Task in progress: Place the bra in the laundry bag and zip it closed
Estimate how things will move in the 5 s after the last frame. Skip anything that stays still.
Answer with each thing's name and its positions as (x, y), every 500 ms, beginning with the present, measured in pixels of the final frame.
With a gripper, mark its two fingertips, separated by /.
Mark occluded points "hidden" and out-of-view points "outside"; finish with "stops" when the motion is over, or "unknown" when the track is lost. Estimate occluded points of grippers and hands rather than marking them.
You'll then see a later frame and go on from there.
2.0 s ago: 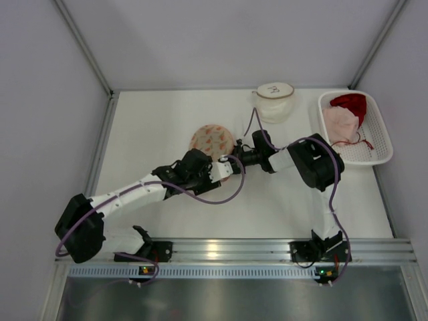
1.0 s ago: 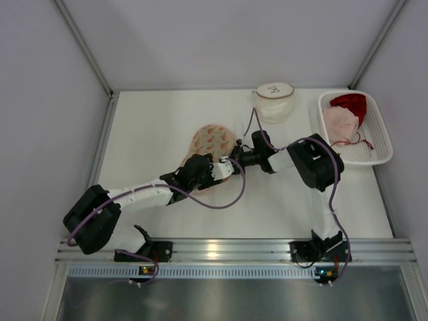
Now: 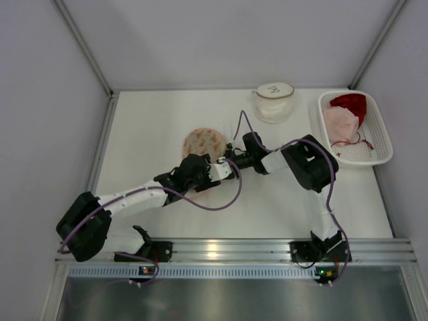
robot's left gripper: (202, 164)/(208, 179) (206, 181)/(206, 192) (232, 187)/(227, 193) (226, 189)/(219, 197) (224, 184)/(216, 192) (218, 187)/(218, 187) (215, 192)/(215, 192) (207, 205)/(207, 205) (209, 204)/(209, 204) (217, 194)/(217, 194) (220, 191)/(220, 191)
robot's right gripper: (210, 178)/(211, 178) (210, 178)/(210, 178) (210, 179)/(211, 179) (211, 179)/(211, 180) (210, 180)/(211, 180) (211, 180)/(211, 180) (211, 181)/(211, 181) (216, 176)/(216, 177) (218, 169)/(221, 175) (224, 171)/(232, 182) (216, 179)/(219, 183)

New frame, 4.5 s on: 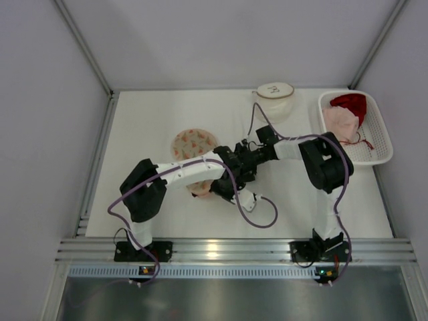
robot's left gripper: (217, 194)/(217, 194) (220, 192)/(220, 192) (215, 196)/(214, 197) (203, 154)/(204, 179) (191, 171)/(194, 194) (197, 163)/(201, 185) (197, 164)/(200, 187) (198, 162)/(202, 183) (201, 162)/(204, 184) (204, 161)/(208, 182) (203, 167)/(205, 190)
robot's right gripper: (223, 172)/(232, 183) (216, 180)/(218, 182) (221, 179)/(221, 180) (221, 176)/(221, 176) (222, 178)/(222, 178) (222, 178)/(222, 179) (222, 178)/(222, 178) (221, 179)/(221, 179) (219, 177)/(219, 178) (214, 179)/(214, 179) (215, 181)/(215, 181)

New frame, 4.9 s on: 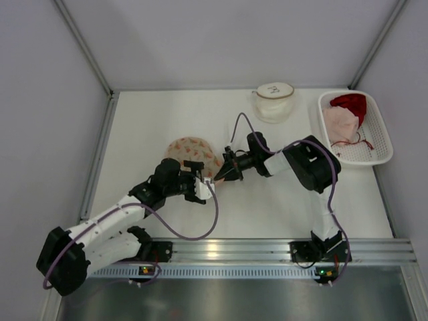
robot's left gripper: (204, 166)/(206, 188) (198, 182)/(198, 200) (213, 194)/(206, 203) (207, 203)/(196, 211) (211, 193)/(203, 200) (212, 195)/(204, 201) (211, 192)/(205, 199) (209, 196)/(203, 203) (213, 187)/(212, 192) (209, 196)/(208, 201) (205, 194)/(205, 200)

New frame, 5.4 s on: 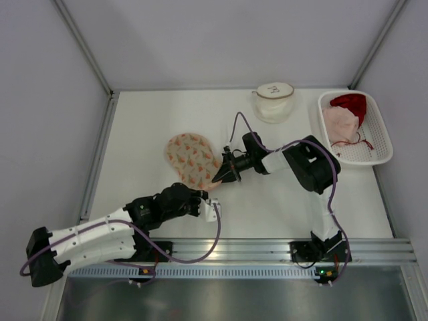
peach patterned laundry bag: (193, 162) (193, 162) (193, 162) (193, 162) (193, 165) (196, 167) (199, 169) (197, 157) (199, 150) (203, 132) (207, 114)
robot's left gripper: (204, 191)/(204, 197) (200, 189)/(201, 193) (202, 190)/(203, 194) (205, 195)/(205, 195) (200, 201)/(200, 201) (189, 203)/(189, 203) (189, 201)/(189, 201) (195, 176)/(196, 193) (189, 156)/(199, 168) (197, 148)/(208, 155) (207, 116)/(219, 118)
robot's right gripper: (212, 182)/(212, 183) (212, 182)/(212, 183) (212, 182)/(212, 183) (212, 182)/(212, 182) (213, 184)/(213, 184) (218, 189)/(218, 189) (223, 192)/(223, 192) (218, 175)/(221, 177) (225, 149)/(238, 153) (252, 121)/(266, 125) (275, 125)/(291, 129)

